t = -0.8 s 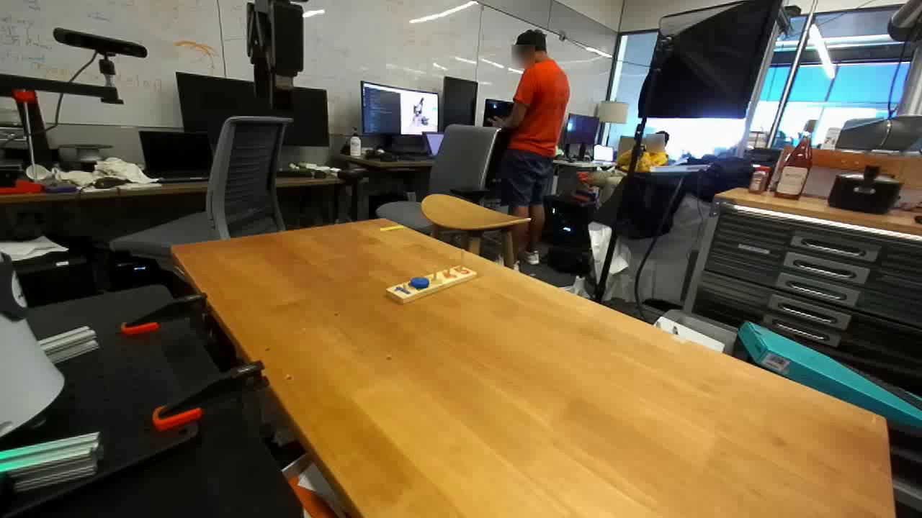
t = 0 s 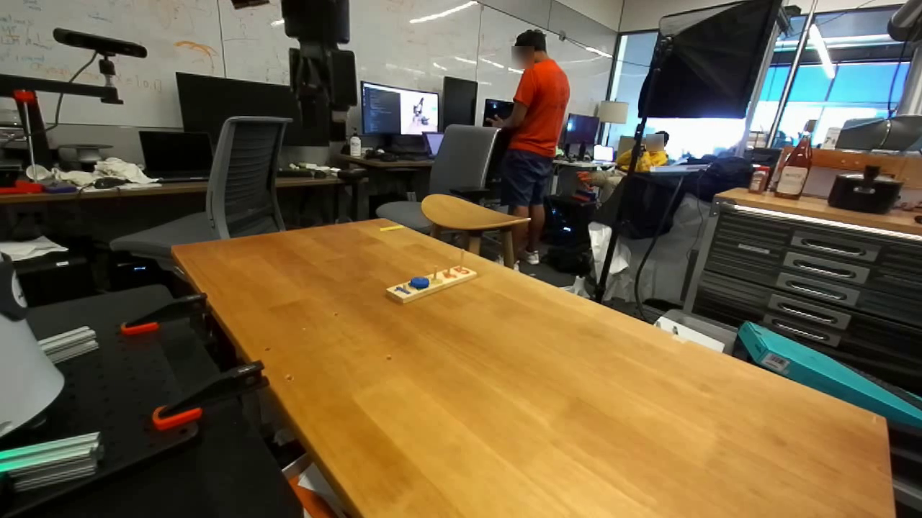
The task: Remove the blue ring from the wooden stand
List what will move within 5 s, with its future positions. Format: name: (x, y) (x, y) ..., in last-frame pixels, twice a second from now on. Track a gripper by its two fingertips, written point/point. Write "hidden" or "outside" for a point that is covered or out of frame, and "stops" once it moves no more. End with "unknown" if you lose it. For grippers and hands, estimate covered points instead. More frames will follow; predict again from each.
gripper: (338, 142)/(311, 132) (395, 197)/(365, 185) (440, 242)/(408, 231) (430, 251)/(400, 241) (427, 262)/(398, 252) (430, 281)/(402, 269) (432, 286)/(411, 276) (421, 279)/(416, 276) (422, 280)/(413, 275) (426, 273)/(404, 260) (410, 273)/(387, 259)

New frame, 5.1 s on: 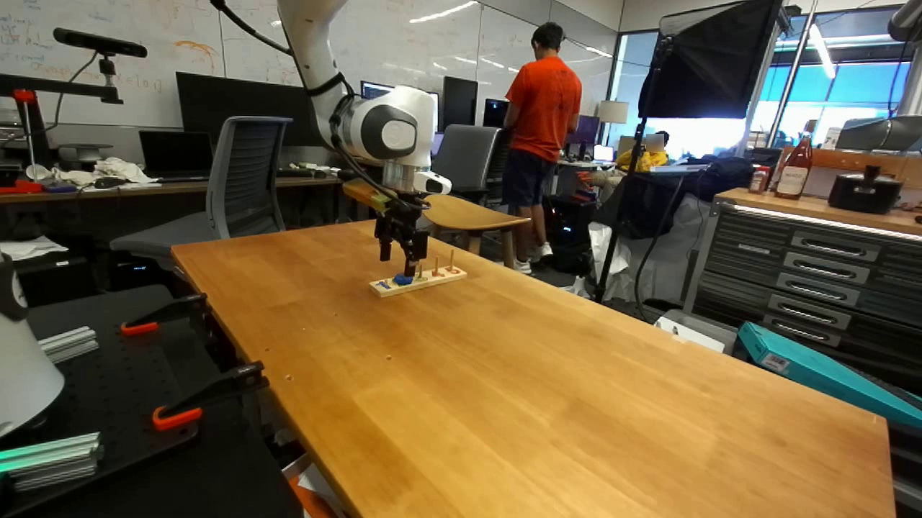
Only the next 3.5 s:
gripper: (409, 275)/(386, 261) (411, 275)/(388, 261) (411, 278)/(388, 263) (408, 282)/(389, 270) (405, 282)/(395, 275) (415, 269)/(404, 262) (426, 272)/(415, 265) (418, 291)/(401, 279)

